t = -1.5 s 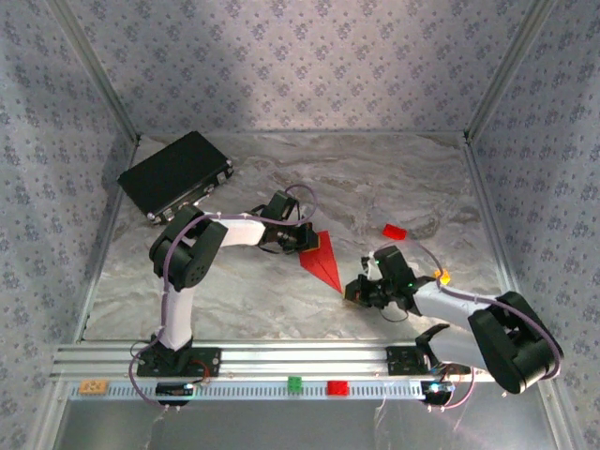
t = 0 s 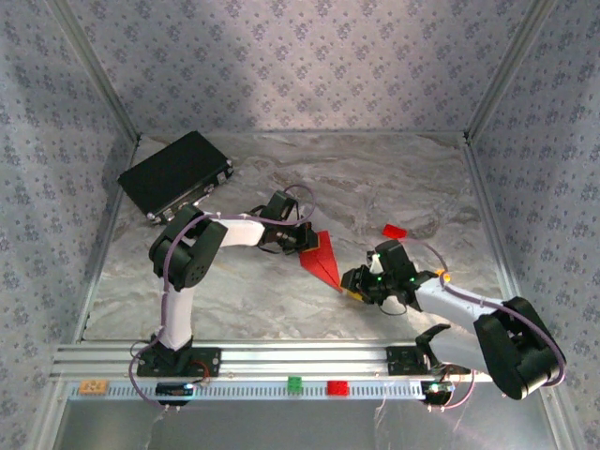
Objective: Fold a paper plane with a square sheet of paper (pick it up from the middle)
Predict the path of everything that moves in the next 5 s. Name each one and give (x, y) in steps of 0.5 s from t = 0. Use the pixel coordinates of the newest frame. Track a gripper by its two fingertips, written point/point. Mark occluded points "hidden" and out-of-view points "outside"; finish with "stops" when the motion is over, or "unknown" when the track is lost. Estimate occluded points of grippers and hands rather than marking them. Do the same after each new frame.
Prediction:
red folded paper: (320, 258) (320, 258) (320, 258) (320, 258) (320, 258) (319, 256) (332, 248) (339, 242) (340, 237) (344, 229) (349, 218)
robot's left gripper: (318, 247)/(318, 247) (318, 247)/(318, 247) (318, 246)/(318, 246) (317, 246)/(318, 246) (317, 246)/(318, 246) (310, 242)/(319, 238) (295, 248)/(305, 244) (288, 251)/(299, 247) (257, 236)/(268, 230) (250, 234)/(262, 227) (250, 237)/(262, 230)
robot's right gripper: (340, 285)/(348, 291) (340, 284)/(347, 290) (339, 284)/(346, 291) (335, 283)/(341, 289) (332, 276)/(337, 281) (335, 275)/(336, 276) (342, 267)/(342, 267) (348, 267)/(349, 268) (342, 257)/(342, 258) (345, 251)/(346, 251) (354, 242)/(354, 242)

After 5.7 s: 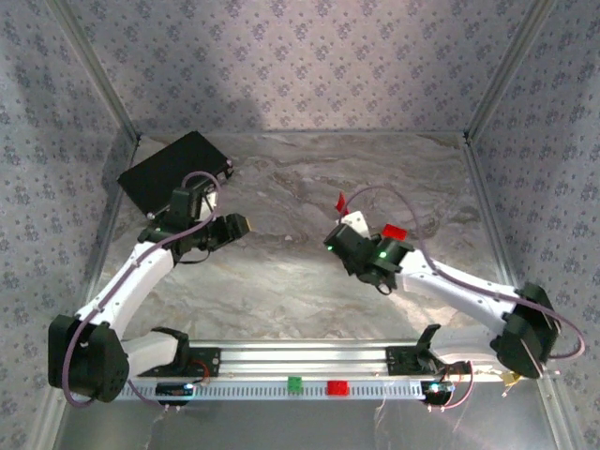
red folded paper: (344, 217) (311, 251) (312, 259) (311, 260) (309, 260) (307, 262) stops
robot's left gripper: (232, 236)/(247, 228) (219, 238)/(235, 229) (223, 238)/(237, 228) (232, 241)/(243, 233) (248, 242)/(253, 238) (262, 246)/(263, 245) (299, 244)/(299, 244) (300, 252)/(300, 252) (297, 264)/(297, 264) stops
robot's right gripper: (362, 247)/(362, 247) (329, 272)/(331, 270) (317, 266)/(328, 262) (318, 270)/(321, 270) (315, 272)/(317, 273) (308, 261)/(312, 263) (330, 262)/(335, 266) (326, 266)/(332, 270) (323, 264)/(332, 271) stops

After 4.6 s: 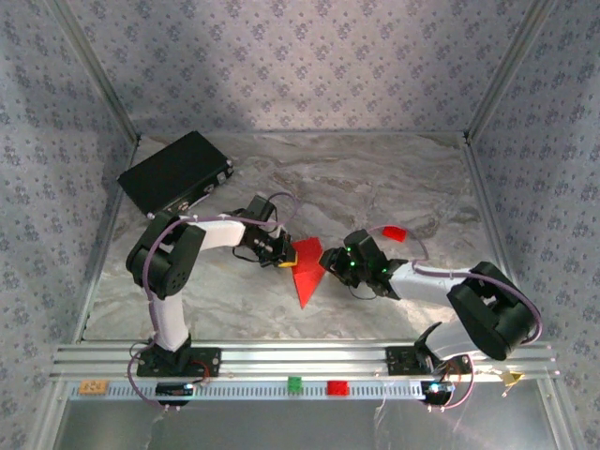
robot's right gripper: (322, 261)/(331, 268) (321, 261)/(329, 268) (317, 258)/(324, 265) (316, 258)/(321, 263) (318, 260)/(319, 261) (331, 263)/(332, 264) (330, 262)/(332, 264) (326, 260)/(329, 263) (324, 255)/(328, 258) stops

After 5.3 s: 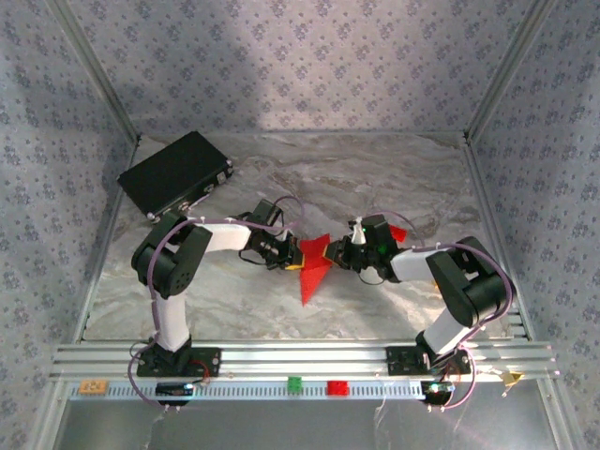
red folded paper: (314, 263) (317, 261) (319, 259) (322, 257) stops
robot's left gripper: (303, 266)/(303, 266) (300, 252)/(305, 251) (307, 271)/(316, 273) (307, 275)/(318, 282) (307, 277)/(318, 285) (306, 279)/(315, 286) (306, 278)/(314, 284) (308, 279)/(312, 282) (309, 279)/(310, 280) (310, 280)/(310, 280) (313, 283)/(313, 284)
robot's right gripper: (323, 253)/(325, 254) (332, 254)/(332, 254) (334, 255)/(334, 256) (331, 250)/(331, 251) (331, 251)/(331, 251) (331, 250)/(331, 250) (331, 248)/(331, 248) (332, 248)/(332, 248) (333, 248)/(333, 249) (342, 242)/(347, 250) (356, 248)/(362, 256)

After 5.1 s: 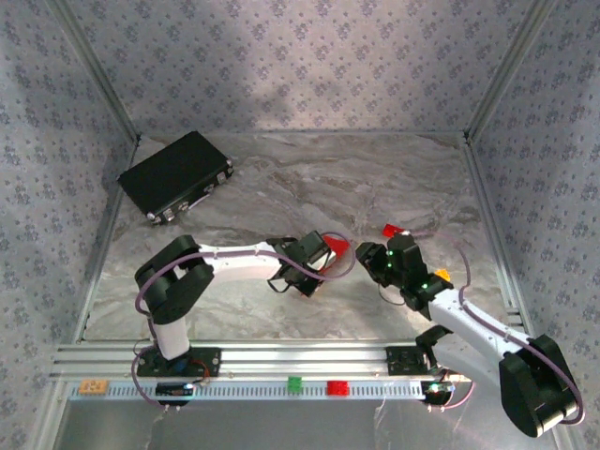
robot's right gripper: (357, 250)/(363, 259) (351, 259)/(356, 264) (341, 263)/(343, 265) (331, 256)/(333, 258) (325, 251)/(326, 253) (327, 248)/(328, 249) (340, 253)/(342, 254) (335, 259)/(338, 260) (325, 255)/(327, 256) stops

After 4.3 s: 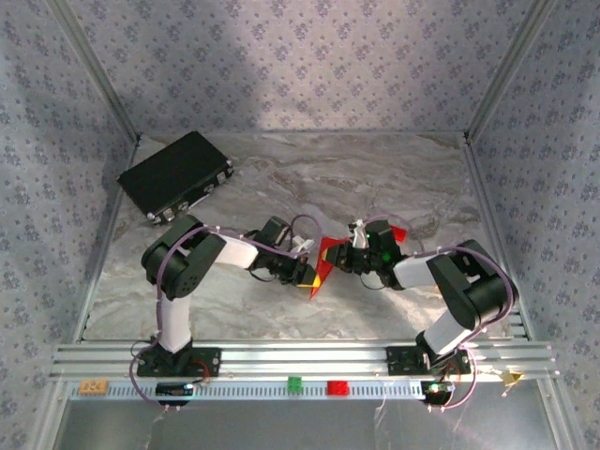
robot's left gripper: (318, 285)/(318, 285) (317, 284)/(317, 284) (317, 284)/(317, 284) (315, 283)/(318, 282) (313, 283)/(314, 283) (312, 285)/(312, 285) (310, 287)/(310, 287) (309, 287)/(309, 287) (307, 288)/(307, 288) stops

